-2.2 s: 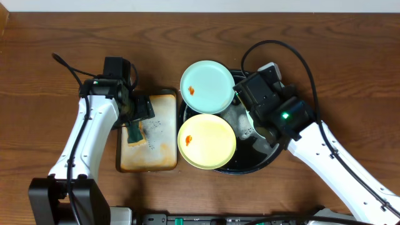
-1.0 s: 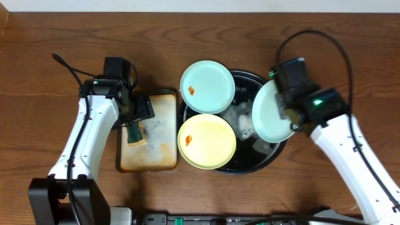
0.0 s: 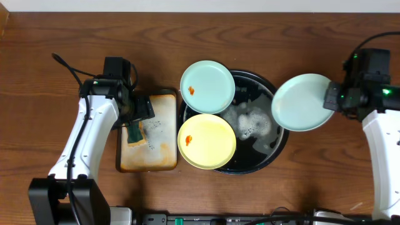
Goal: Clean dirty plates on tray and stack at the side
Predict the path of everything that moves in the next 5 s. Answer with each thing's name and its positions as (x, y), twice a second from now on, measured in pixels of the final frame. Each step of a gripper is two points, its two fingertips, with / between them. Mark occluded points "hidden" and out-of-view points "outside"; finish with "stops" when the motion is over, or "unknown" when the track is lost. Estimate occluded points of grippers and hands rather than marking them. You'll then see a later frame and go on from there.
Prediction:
clean mint plate: (303, 103) (335, 119) stops
yellow plate: (207, 141) (207, 141) (207, 141) (207, 141) (207, 141) (208, 142) (215, 141) (232, 131) (243, 130) (247, 128) (249, 128)
robot's left gripper: (123, 122)/(148, 113) (123, 122)/(148, 113) (123, 122)/(148, 113) (126, 120)/(150, 111) (142, 126)/(164, 116) (131, 120)/(156, 110) (123, 121)/(150, 110) (128, 127)/(151, 117) (133, 136)/(154, 127) (144, 116)/(146, 115) (150, 105)/(151, 105)
robot's right gripper: (337, 99)/(337, 99) (380, 95)/(380, 95) (346, 94)/(349, 95) (293, 95)/(302, 96) (267, 108)/(274, 108) (232, 137)/(240, 134) (236, 136)/(236, 136) (259, 118)/(259, 118) (267, 122)/(275, 120) stops

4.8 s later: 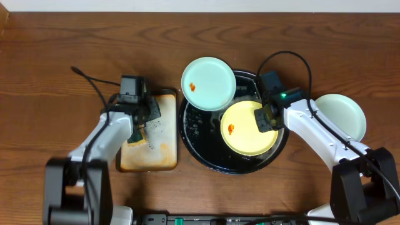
green and yellow sponge: (135, 132) (135, 128) (135, 125) (135, 124) (135, 124) (133, 124) (129, 120) (125, 120) (124, 120) stops
rectangular soapy pan: (147, 130) (147, 127) (147, 124) (147, 123) (147, 123) (145, 122) (141, 119) (138, 119) (136, 119) (134, 118) (132, 117)
robot's left gripper: (149, 110)/(150, 110) (148, 99)/(149, 98) (145, 91)/(146, 91) (131, 102)/(141, 100) (112, 116)/(122, 113) (119, 122)/(120, 122) (114, 118)/(115, 118) (106, 119)/(112, 119) (106, 135)/(111, 135) (106, 129)/(109, 129) (98, 127)/(109, 128)

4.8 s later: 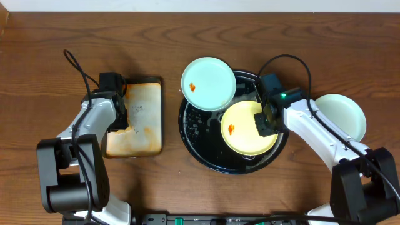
green and yellow sponge: (121, 118) (123, 119) (123, 119) (124, 119) (124, 119) (129, 121) (130, 126) stops
robot's left gripper: (103, 126)/(107, 126) (102, 131)/(115, 130) (118, 114)/(138, 109) (121, 121)/(135, 115) (119, 123)/(127, 119) (129, 125)/(130, 124) (121, 118)/(134, 113) (125, 118)/(134, 116) (132, 116)/(134, 116) (124, 116)/(139, 112) (130, 130)/(140, 129)
robot's right gripper: (265, 129)/(275, 126) (265, 129)/(275, 127) (256, 125)/(265, 123) (251, 127)/(260, 125) stops

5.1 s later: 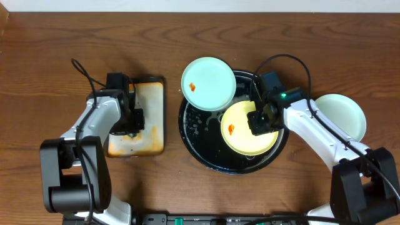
green and yellow sponge: (132, 126) (132, 125) (136, 122) (135, 120) (135, 123) (138, 119) (153, 104) (204, 102) (234, 119) (248, 117) (240, 119)
robot's left gripper: (132, 130)/(136, 129) (133, 129)/(135, 129) (136, 122)/(137, 122) (133, 120)/(134, 120) (135, 126)/(136, 126) (134, 117)/(135, 117) (149, 106)/(150, 106) (203, 103)/(204, 103) (230, 125)/(231, 125) (247, 122)/(248, 122) (234, 126)/(235, 126)
robot's right gripper: (252, 128)/(260, 127) (253, 127)/(260, 126) (270, 120)/(279, 121) (271, 130)/(278, 130) (272, 130)/(279, 130) (272, 128)/(278, 128) (272, 127)/(276, 127) stops

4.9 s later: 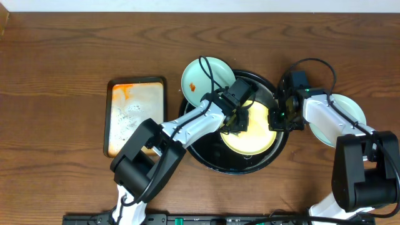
yellow plate: (248, 128) (246, 127) (245, 127) (249, 125) (258, 119) (265, 117) (265, 117) (263, 116) (266, 115) stops
green and yellow sponge: (241, 120) (238, 117) (233, 111) (217, 105) (199, 105) (199, 107) (202, 117) (205, 124) stops
robot's left gripper: (237, 127)/(238, 127) (223, 120)/(224, 121) (214, 109)/(215, 110) (204, 104)/(206, 104) (197, 106)/(198, 106) (197, 107)/(199, 107) (206, 116)/(209, 116) (195, 122)/(208, 123) (178, 101)/(194, 100) (167, 101)/(184, 99) (167, 101)/(184, 99)
robot's right gripper: (274, 127)/(274, 127) (273, 128)/(273, 128) (271, 129)/(271, 129) (274, 126)/(274, 126) (290, 105)/(290, 105) (287, 100)/(288, 99) (292, 116)/(304, 118) (289, 117)/(289, 117) (297, 110)/(297, 110) (295, 109)/(305, 110) (288, 114)/(297, 115)

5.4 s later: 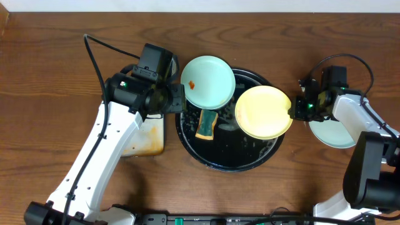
yellow plate: (264, 112) (269, 108) (268, 105) (266, 100) (266, 96) (267, 96) (267, 101) (275, 107) (292, 103) (294, 103) (291, 105)
robot's left gripper: (166, 103)/(184, 101) (166, 103)/(184, 101) (166, 104)/(183, 102) (166, 105)/(183, 103) (166, 105)/(183, 103) (166, 105)/(183, 103) (166, 112)/(183, 111) (188, 114)/(204, 117) (197, 117)/(212, 121) (202, 123)/(216, 127) (206, 128)/(207, 128)
robot's right gripper: (289, 112)/(289, 112) (302, 100)/(302, 100) (293, 98)/(293, 98) (290, 92)/(290, 92) (289, 91)/(289, 91) (290, 91)/(290, 91) (288, 95)/(288, 95) (300, 104)/(300, 104) (335, 113)/(335, 113) (325, 110)/(325, 110) (315, 111)/(315, 111)

